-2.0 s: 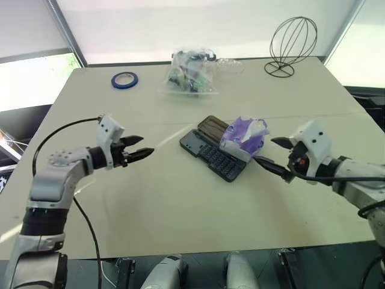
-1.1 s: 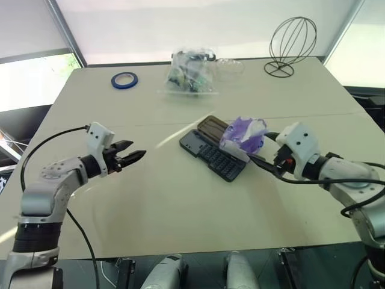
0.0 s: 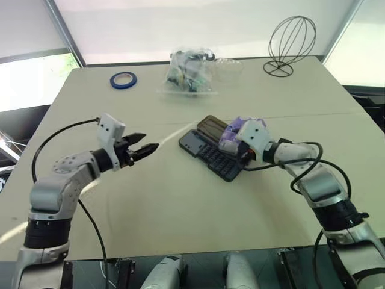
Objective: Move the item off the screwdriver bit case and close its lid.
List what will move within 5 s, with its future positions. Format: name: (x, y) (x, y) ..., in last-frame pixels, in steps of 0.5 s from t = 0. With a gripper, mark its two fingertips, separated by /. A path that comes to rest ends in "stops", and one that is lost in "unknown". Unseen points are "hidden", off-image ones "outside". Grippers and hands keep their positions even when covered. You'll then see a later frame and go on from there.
purple tissue pack: (244, 138) (246, 136) (323, 117) (329, 142) (327, 143) (326, 139) (322, 136) (321, 136) (317, 135) stops
screwdriver bit case with hinged lid: (219, 148) (219, 148) (219, 148) (218, 148) (217, 148) (212, 147) (208, 148) (207, 150) (203, 170) (201, 178) (203, 178)
left gripper: (147, 135)/(159, 144) (147, 138)/(161, 148) (158, 141)/(170, 152) (165, 141)/(177, 153) (161, 142)/(172, 154) (154, 139)/(164, 152) (152, 138)/(162, 152) (153, 138)/(163, 152) (154, 154)/(163, 169) (157, 158)/(167, 172) (161, 153)/(172, 168)
right gripper: (235, 131)/(221, 150) (235, 134)/(226, 148) (302, 116)/(295, 128) (309, 132)/(300, 145) (321, 92)/(295, 111) (274, 113)/(257, 128) (247, 125)/(236, 135) (237, 134)/(232, 139) (216, 141)/(216, 144) (207, 140)/(209, 153) (232, 105)/(228, 131)

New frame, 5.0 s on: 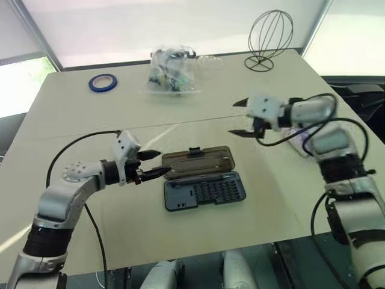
purple tissue pack: (318, 135) (325, 138) (325, 138) (324, 139) (322, 139) (318, 139) (318, 139) (318, 139) (318, 139) (312, 138) (312, 136)
screwdriver bit case with hinged lid: (203, 178) (207, 177) (207, 177) (206, 171) (206, 165) (205, 161) (205, 161) (205, 161) (205, 162) (202, 163) (201, 161)
left gripper: (161, 153)/(172, 168) (186, 192)/(188, 196) (180, 194)/(182, 197) (181, 195)/(183, 198) (182, 195)/(184, 198) (184, 194)/(185, 197) (183, 166)/(184, 169) (191, 176)/(192, 178) (194, 176)/(195, 178) (188, 180)/(189, 183) (165, 157)/(167, 159)
right gripper: (232, 105)/(228, 131) (241, 123)/(230, 143) (218, 135)/(211, 154) (217, 138)/(212, 152) (215, 141)/(213, 149) (212, 145)/(212, 148) (214, 123)/(214, 125) (217, 128)/(213, 132) (210, 134)/(206, 139) (209, 141)/(206, 152) (210, 139)/(206, 148)

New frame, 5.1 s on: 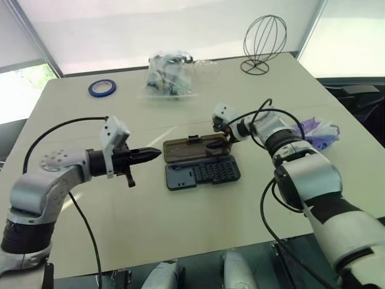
purple tissue pack: (312, 136) (305, 134) (301, 134) (302, 134) (305, 135) (309, 136) (313, 137) (312, 136) (306, 138) (307, 138) (311, 138)
screwdriver bit case with hinged lid: (201, 161) (191, 161) (186, 167) (186, 181) (188, 185) (190, 184) (191, 183) (191, 183) (189, 185) (188, 183) (190, 181)
left gripper: (160, 151)/(162, 153) (151, 159)/(153, 161) (152, 160)/(153, 162) (157, 162)/(159, 164) (161, 168)/(162, 171) (163, 183)/(164, 186) (165, 198)/(167, 201) (170, 194)/(171, 197) (168, 197)/(169, 200) (169, 193)/(170, 196) (171, 187)/(173, 190)
right gripper: (211, 138)/(206, 146) (215, 140)/(214, 144) (211, 147)/(212, 150) (205, 151)/(209, 155) (203, 148)/(207, 155) (201, 141)/(202, 151) (199, 135)/(197, 146) (199, 152)/(199, 162) (198, 155)/(200, 160) (196, 149)/(197, 153) (196, 141)/(197, 145)

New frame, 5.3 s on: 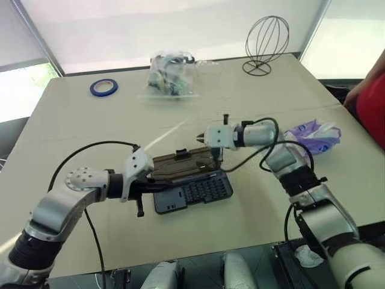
purple tissue pack: (313, 138) (315, 138) (311, 138) (309, 138) (310, 136) (311, 135) (309, 135) (309, 135) (313, 137) (313, 138) (322, 141)
screwdriver bit case with hinged lid: (190, 179) (190, 179) (189, 181) (188, 180) (188, 171) (187, 168) (186, 168) (189, 168) (193, 172) (196, 180) (202, 179)
left gripper: (173, 184)/(174, 187) (172, 196)/(174, 199) (170, 197)/(172, 200) (168, 195)/(170, 198) (171, 186)/(173, 189) (166, 158)/(168, 160) (144, 141)/(146, 143) (159, 148)/(161, 150) (172, 149)/(174, 152) (178, 168)/(179, 171) (188, 131)/(190, 133)
right gripper: (196, 136)/(196, 140) (196, 139)/(195, 151) (195, 149)/(196, 155) (195, 150)/(197, 154) (196, 140)/(197, 143) (198, 137)/(199, 140) (196, 136)/(197, 140) (199, 125)/(198, 137) (225, 103)/(220, 134) (236, 117)/(229, 151) (211, 174)/(209, 199)

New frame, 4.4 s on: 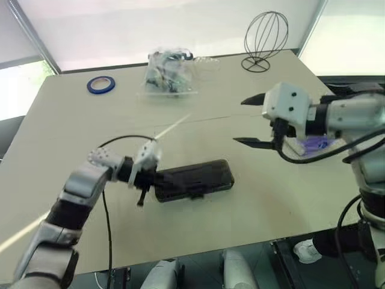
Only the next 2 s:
purple tissue pack: (310, 137) (323, 141) (320, 140) stops
screwdriver bit case with hinged lid: (194, 180) (202, 179) stops
left gripper: (176, 179)/(177, 182) (186, 125)/(189, 128) (195, 154)/(194, 157) (198, 161)/(197, 164) (199, 161)/(198, 164)
right gripper: (241, 104)/(233, 138) (215, 171)/(212, 199) (196, 188)/(193, 197) (196, 192)/(194, 197) (204, 196)/(202, 200)

